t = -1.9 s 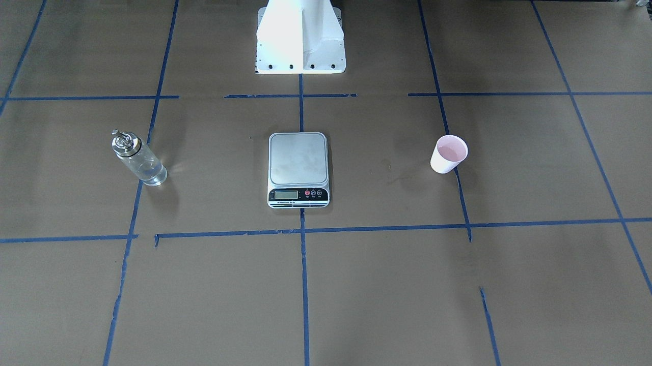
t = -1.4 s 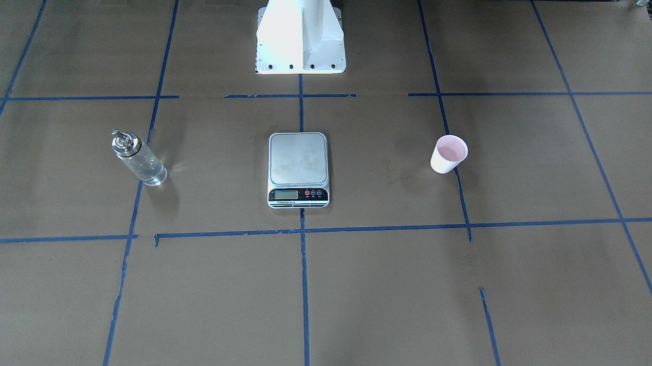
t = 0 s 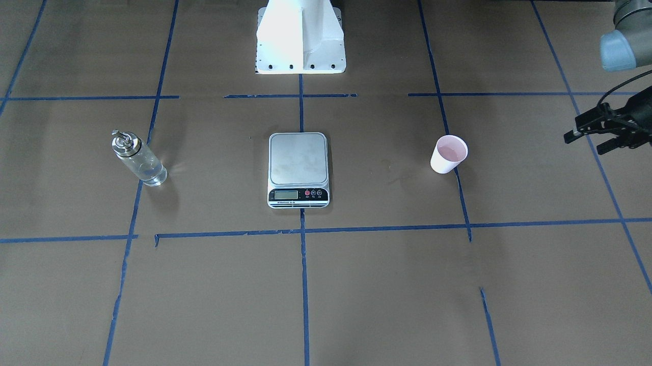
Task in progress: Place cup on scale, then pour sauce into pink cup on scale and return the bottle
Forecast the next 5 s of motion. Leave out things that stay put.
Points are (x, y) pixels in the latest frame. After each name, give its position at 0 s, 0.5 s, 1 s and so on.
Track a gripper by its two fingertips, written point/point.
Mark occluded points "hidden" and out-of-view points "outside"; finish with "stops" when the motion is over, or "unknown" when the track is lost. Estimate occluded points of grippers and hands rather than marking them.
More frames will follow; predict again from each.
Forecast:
pink cup: (448, 154) (448, 154) (448, 154) (448, 154) (448, 153) (433, 153) (392, 156) (329, 148) (289, 143) (290, 142) (294, 145)
robot's left gripper: (599, 151)/(567, 140) (526, 156)/(495, 146) (503, 155)/(472, 148) (491, 153)/(460, 146) (479, 151)/(456, 147) (461, 151)/(459, 151) (408, 153)/(407, 153) (326, 144)/(325, 144) (307, 136)/(306, 136) (311, 138)/(310, 138) (313, 139)/(312, 139)

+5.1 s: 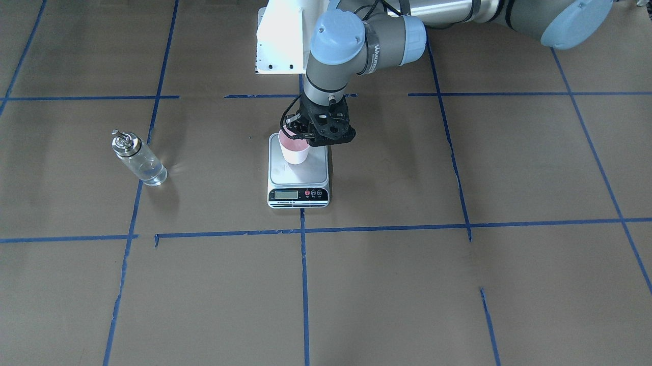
robot's left gripper: (313, 139)/(312, 139) (315, 140)/(313, 140) (318, 134)/(301, 135) (335, 132)/(313, 133) (362, 143)/(341, 145) (381, 153)/(359, 154) (466, 174)/(441, 172) (569, 185)/(538, 179) (609, 192)/(564, 181) stops
robot's right gripper: outside outside outside outside (90, 109)/(52, 125) (148, 92)/(112, 105) (175, 96)/(138, 104) (169, 114)/(130, 118) (159, 132)/(120, 133) (161, 141)/(123, 142) (163, 145)/(125, 147)

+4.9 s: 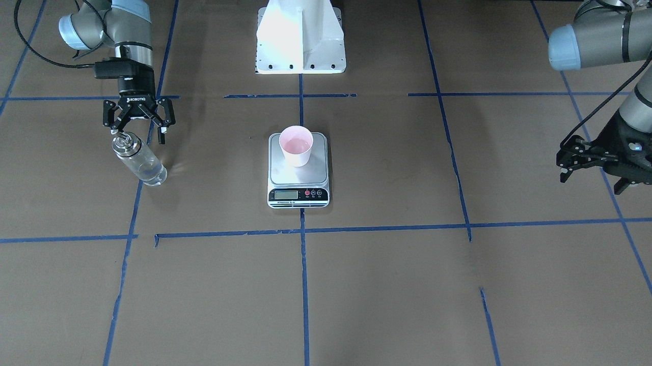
clear glass bottle with metal spout: (141, 160) (141, 160) (141, 160) (141, 160) (141, 160) (142, 160) (147, 160) (161, 156) (179, 151) (203, 148) (219, 147)
robot's right gripper: (162, 144)/(124, 146) (167, 148)/(130, 149) (165, 150)/(127, 152) (163, 156)/(125, 157) (162, 160)/(124, 161) (168, 169)/(131, 170) (169, 173)/(136, 175) (172, 171)/(145, 174) (197, 166)/(168, 170) (221, 163)/(192, 166) (238, 164)/(209, 165)

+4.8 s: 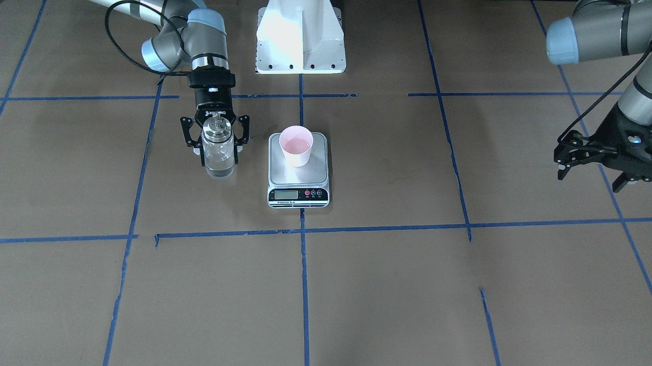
clear glass bottle with metal spout: (218, 146) (219, 148) (221, 151) (222, 150) (224, 147) (225, 144) (226, 141) (226, 138) (225, 134) stops
robot's right gripper: (235, 163)/(207, 165) (233, 166)/(206, 166) (224, 169)/(202, 164) (223, 168)/(207, 160) (224, 163)/(212, 155) (222, 160)/(216, 149) (219, 157)/(218, 146) (216, 154)/(220, 142) (215, 151)/(220, 139) (214, 152)/(219, 139) (211, 153)/(208, 140)

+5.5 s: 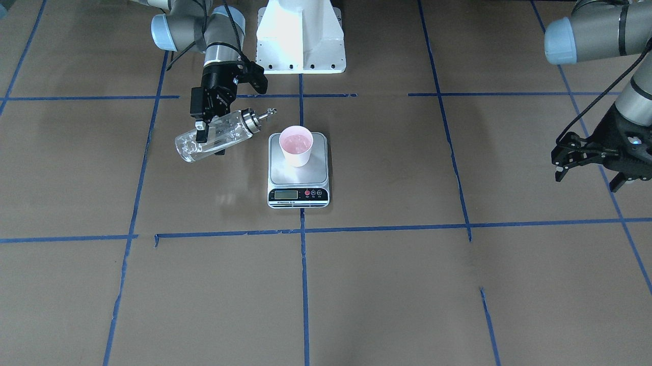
clear glass bottle with metal spout: (218, 135) (214, 128) (210, 121) (198, 120) (166, 135) (145, 147) (142, 150) stops
robot's right gripper: (220, 153)/(205, 143) (240, 150)/(215, 145) (237, 142)/(208, 140) (217, 137)/(187, 136) (179, 151)/(151, 150) (162, 165)/(135, 164) (159, 168)/(132, 167) (159, 169)/(133, 168) (159, 171)/(132, 169) (164, 169)/(127, 169) (166, 167)/(128, 167)

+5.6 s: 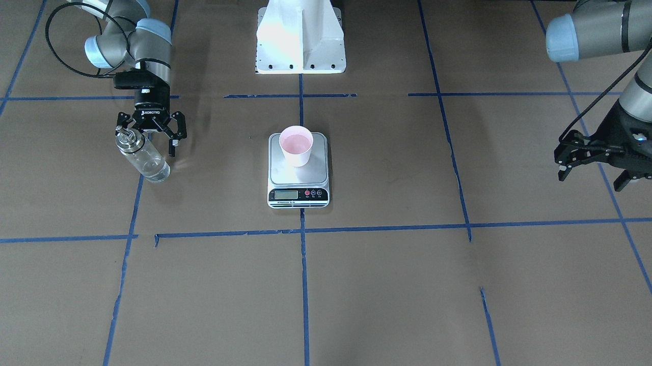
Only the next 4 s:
robot's left gripper: (613, 188)/(561, 178) (615, 187)/(563, 177) (615, 187)/(563, 177) (615, 187)/(563, 177) (615, 188)/(564, 178) (624, 192)/(574, 181) outside/(634, 183) outside outside
robot's right gripper: (171, 156)/(134, 157) (169, 139)/(132, 141) (136, 127)/(99, 132) (107, 132)/(69, 137) (92, 158)/(51, 162) (57, 205)/(11, 209) outside outside outside

